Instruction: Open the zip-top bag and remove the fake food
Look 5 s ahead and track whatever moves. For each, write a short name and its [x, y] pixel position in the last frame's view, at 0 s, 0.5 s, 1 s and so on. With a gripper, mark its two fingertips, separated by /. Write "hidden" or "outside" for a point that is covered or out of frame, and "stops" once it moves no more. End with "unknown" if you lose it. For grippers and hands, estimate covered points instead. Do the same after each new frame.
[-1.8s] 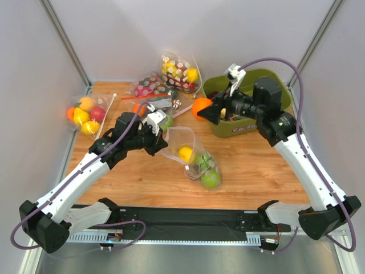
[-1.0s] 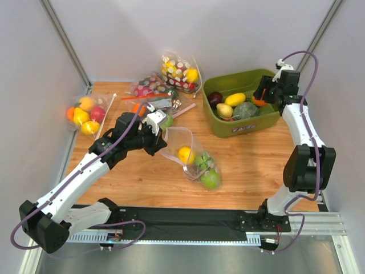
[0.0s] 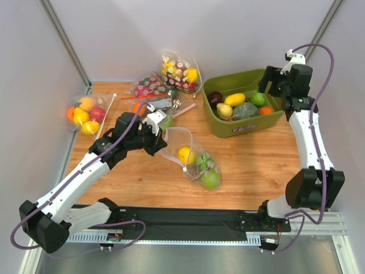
clear zip-top bag: [192, 158] [192, 158] [192, 158] [193, 158] [194, 158] [193, 160] [191, 162] [189, 160] [189, 158] [198, 158] [202, 156]
yellow toy lemon: [186, 155] [186, 155] [185, 155] [184, 156] [183, 157] [180, 160] [177, 162] [173, 160] [174, 155] [177, 146] [177, 141]
red toy grapes: [193, 170] [193, 170] [194, 170] [194, 170] [194, 170] [193, 170] [191, 171] [187, 170] [190, 169] [199, 166] [202, 163]
small striped toy watermelon: [204, 162] [204, 162] [204, 161] [203, 160] [202, 160] [201, 162] [200, 161] [200, 158] [203, 158] [211, 159] [213, 158]
green toy apple: [210, 179] [210, 179] [211, 177] [211, 176] [211, 175] [211, 173] [209, 172] [205, 169] [207, 170] [217, 173] [220, 174]
robot's right gripper: [260, 83]/[278, 86] [189, 105]/[201, 97] [164, 146]/[167, 136] [169, 145]/[176, 140] [172, 147]/[180, 140] [173, 155]/[183, 148] [173, 163]/[185, 154] [171, 162]/[179, 157] [175, 161]/[182, 155] [179, 153]/[186, 148] [179, 146]/[185, 143]

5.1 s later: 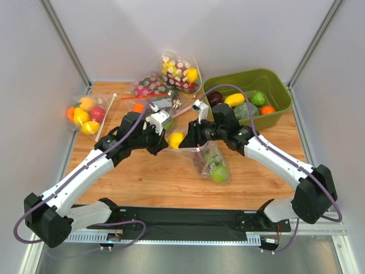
clear zip-top bag: [202, 156] [200, 152] [196, 155] [192, 154] [190, 153] [189, 153] [189, 153] [189, 153] [189, 153] [189, 154] [189, 157]
yellow toy lemon: [177, 140] [178, 136] [174, 127] [185, 120] [213, 104] [243, 90] [265, 100] [260, 105] [258, 108] stops
red toy grapes: [201, 163] [201, 161] [198, 159] [196, 157] [193, 156] [192, 155] [192, 155] [191, 155] [191, 155] [190, 158] [187, 163]
small striped toy watermelon: [213, 158] [208, 156] [207, 156] [207, 156] [206, 156] [205, 156] [205, 156] [204, 156] [204, 156] [202, 156] [198, 156]
green toy apple: [220, 174] [216, 172] [212, 172] [211, 173] [211, 174] [211, 174] [211, 173] [210, 173] [210, 173] [209, 172] [206, 170]
robot's left gripper: [168, 145]/[168, 145] [169, 141]/[169, 141] [167, 140]/[167, 140] [164, 142]/[164, 142] [160, 141]/[160, 141] stops
robot's right gripper: [179, 146]/[184, 143] [180, 142]/[184, 140] [177, 129]/[179, 126] [183, 130]/[186, 125] [213, 108]/[220, 106] [241, 92]/[250, 92] [260, 94]/[277, 99] [250, 87]/[267, 90] [184, 110]/[192, 104] [162, 145]/[167, 139] [170, 148]/[181, 141]

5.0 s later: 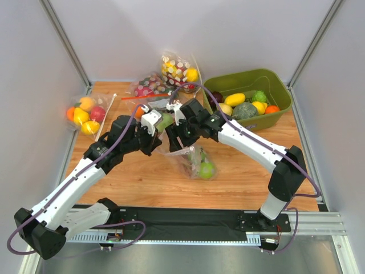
red toy grapes: [187, 163] [185, 165] [184, 166] [185, 164] [186, 161] [181, 156] [179, 141] [198, 120] [237, 96] [265, 99] [266, 108]
small striped toy watermelon: [198, 156] [198, 156] [197, 158] hidden [201, 155] [206, 154] stops
green toy apple: [206, 170] [206, 170] [204, 171] [203, 170] [208, 168] [213, 169] stops
robot's right gripper: [171, 150]/[182, 143] [175, 162]/[184, 154] [180, 167]/[187, 161] [185, 164]/[185, 164] [184, 160]/[184, 160] [178, 151]/[178, 151] [180, 130]/[180, 130] [198, 106]/[198, 106] [240, 87]/[240, 87] [271, 91]/[271, 91] [266, 95]/[281, 98]

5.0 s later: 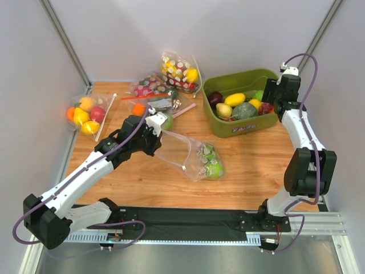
clear zip-top bag: [190, 156] [190, 156] [191, 156] [190, 155] [188, 153] [193, 154] [197, 153] [195, 147] [193, 137] [200, 125] [201, 123]
orange toy fruit: hidden hidden [273, 111] [273, 111] [273, 111] [273, 111] [273, 111] [273, 111] [273, 111] [276, 110] [279, 108]
small striped toy watermelon: [207, 153] [207, 153] [206, 153] [200, 154] [193, 155] [199, 156] hidden hidden hidden hidden hidden
green toy apple: [214, 170] [214, 170] [213, 170] [207, 167] [201, 164] [209, 163] [215, 160] [212, 153] hidden [209, 135] [212, 133]
olive green plastic bin: [247, 102] [247, 102] [247, 102] [247, 102] [247, 102] [247, 102] [247, 102] [247, 102] [247, 102] [252, 100] [255, 99]
robot's left gripper: [161, 145]/[161, 145] [161, 145]/[161, 145] [160, 144]/[160, 144] [160, 142]/[160, 142] [169, 139]/[169, 139] [171, 142]/[171, 142] [172, 143]/[172, 143] [173, 142]/[173, 142] [172, 140]/[172, 140] [176, 145]/[176, 145] [176, 146]/[176, 146]
robot's right gripper: [266, 95]/[281, 97] [213, 95]/[226, 92] [163, 144]/[169, 137] [170, 150]/[179, 145] [182, 156]/[192, 149] [190, 163]/[200, 154] [191, 155]/[203, 147] [189, 147]/[201, 140] [183, 139]/[199, 133] [193, 125]/[211, 121] [196, 122]/[208, 120]

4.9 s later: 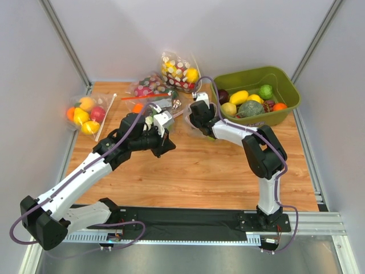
clear zip-top bag: [201, 123] [200, 126] [193, 132] [196, 135] [199, 139] [200, 143] [195, 141] [173, 142] [165, 152] stops
small striped toy watermelon: hidden hidden hidden [188, 132] [187, 134] [191, 131] [226, 103] [257, 94] hidden [277, 94] [277, 94]
green toy apple: [212, 132] [211, 136] hidden hidden hidden [223, 143] [215, 147] [172, 148] [154, 161] stops
robot's left gripper: [176, 146]/[176, 146] [175, 134]/[185, 139] [178, 130]/[190, 133] [179, 135]/[179, 135] [175, 138]/[175, 138] [173, 141]/[173, 141] [170, 139]/[170, 139] [164, 131]/[164, 131] [171, 140]/[171, 140] [172, 137]/[172, 137] [172, 136]/[172, 136]
robot's right gripper: [196, 122]/[208, 120] [188, 130]/[200, 128] [181, 137]/[193, 134] [184, 138]/[196, 134] [185, 140]/[197, 135] [189, 136]/[199, 132] [223, 106]/[234, 107] [251, 97]/[265, 101] [255, 96]/[272, 100] [192, 128]/[197, 123] [177, 151]/[178, 147]

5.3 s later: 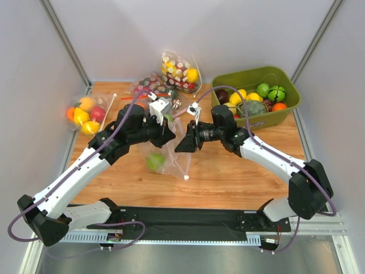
clear zip-top bag: [166, 151] [173, 154] [178, 155] [180, 154] [180, 155] [180, 156] [178, 155] [174, 155] stops
green toy apple: [156, 162] [161, 169] [163, 174] [163, 172] [164, 167] [167, 161] [169, 159] [167, 159] [169, 159] [183, 156] [194, 146]
robot's left gripper: [176, 136]/[176, 136] [192, 137]/[192, 137] [167, 137]/[181, 146] [143, 154]/[159, 155] [150, 165]/[159, 164] [158, 165]/[158, 165] [161, 166]/[161, 166] [160, 167]/[160, 167] [156, 164]/[156, 164] [151, 157]/[151, 157] [150, 156]/[150, 156]
robot's right gripper: [174, 150]/[176, 148] [171, 155]/[177, 150] [178, 157]/[186, 154] [178, 156]/[187, 154] [179, 157]/[187, 154] [172, 161]/[180, 156] [165, 158]/[176, 152] [161, 160]/[172, 152] [163, 160]/[174, 152] [174, 162]/[185, 154] [194, 142]/[204, 137]

